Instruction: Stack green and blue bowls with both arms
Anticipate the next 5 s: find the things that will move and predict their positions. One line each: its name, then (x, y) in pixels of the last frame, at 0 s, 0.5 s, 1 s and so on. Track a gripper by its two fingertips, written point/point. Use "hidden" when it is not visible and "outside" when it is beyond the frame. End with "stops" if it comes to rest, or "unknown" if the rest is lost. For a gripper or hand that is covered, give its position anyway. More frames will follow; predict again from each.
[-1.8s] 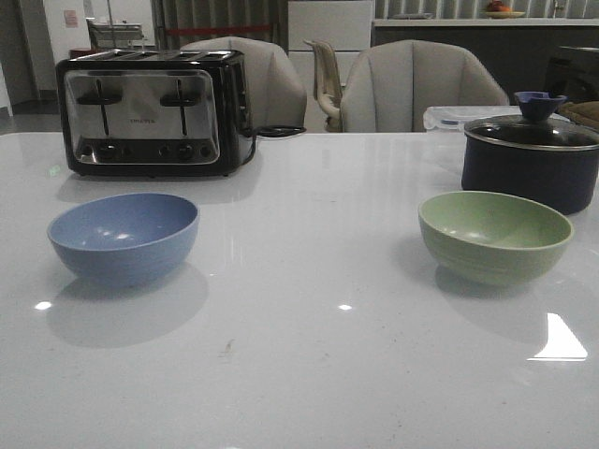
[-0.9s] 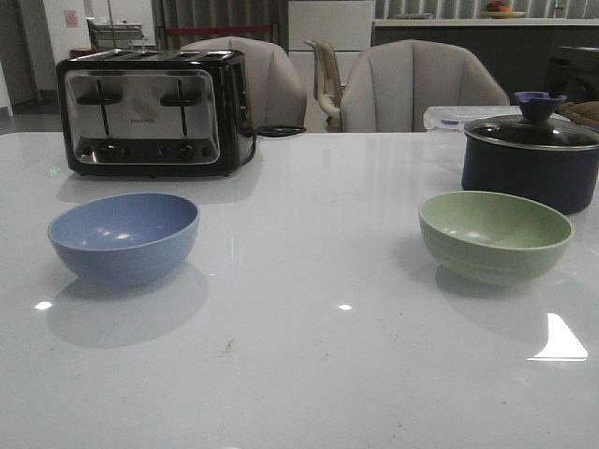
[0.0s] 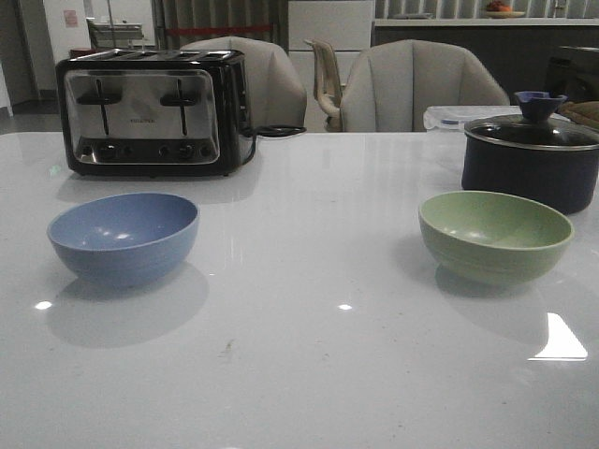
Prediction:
green bowl: (495, 238) (495, 238) (495, 238) (495, 238) (495, 238) (495, 238) (495, 238) (495, 238) (495, 238) (494, 237) (437, 217)
robot's right gripper: outside outside outside outside outside outside outside outside (543, 229)/outside (544, 242)/(567, 245) (497, 196)/(516, 197)

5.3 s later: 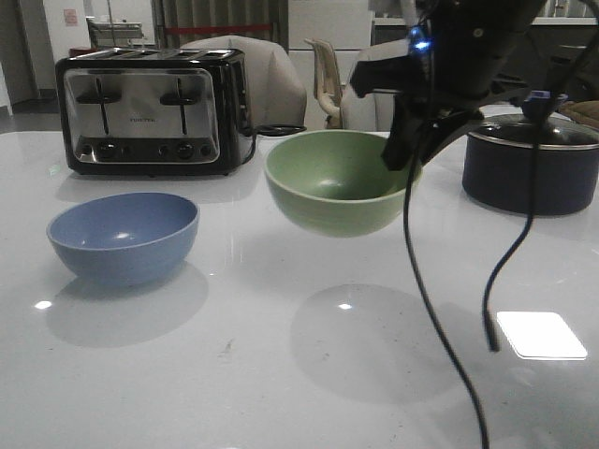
green bowl: (342, 182) (323, 242) (319, 254) stops
blue bowl: (124, 239) (124, 239) (124, 239) (124, 239) (124, 239) (124, 239) (123, 238) (121, 238) (140, 171) (236, 123) (317, 186)
robot's left gripper: outside outside outside outside outside outside/(42, 178) (47, 234)/(99, 239) (69, 244)/(83, 246) (64, 141)/(77, 143) (198, 99)/(210, 98) (270, 188)/(283, 188)
robot's right gripper: (385, 176)/(402, 176) (365, 248)/(383, 247) (361, 164)/(399, 164) (524, 68)/(568, 69) outside stops

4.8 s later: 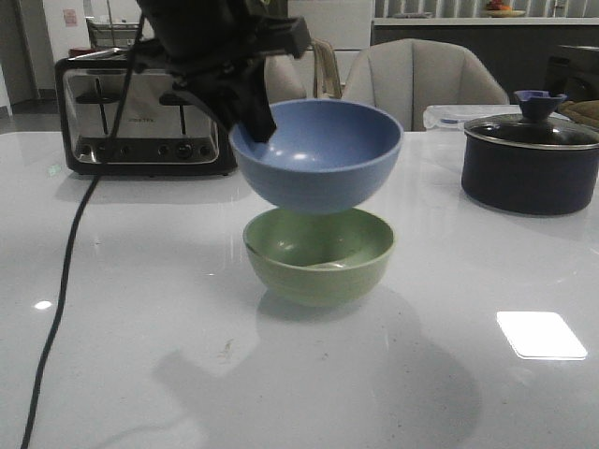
blue bowl: (316, 155) (319, 229) stops
robot's left gripper: (259, 147)/(272, 147) (266, 213)/(294, 215) (237, 118)/(289, 118) outside outside outside outside outside outside outside outside

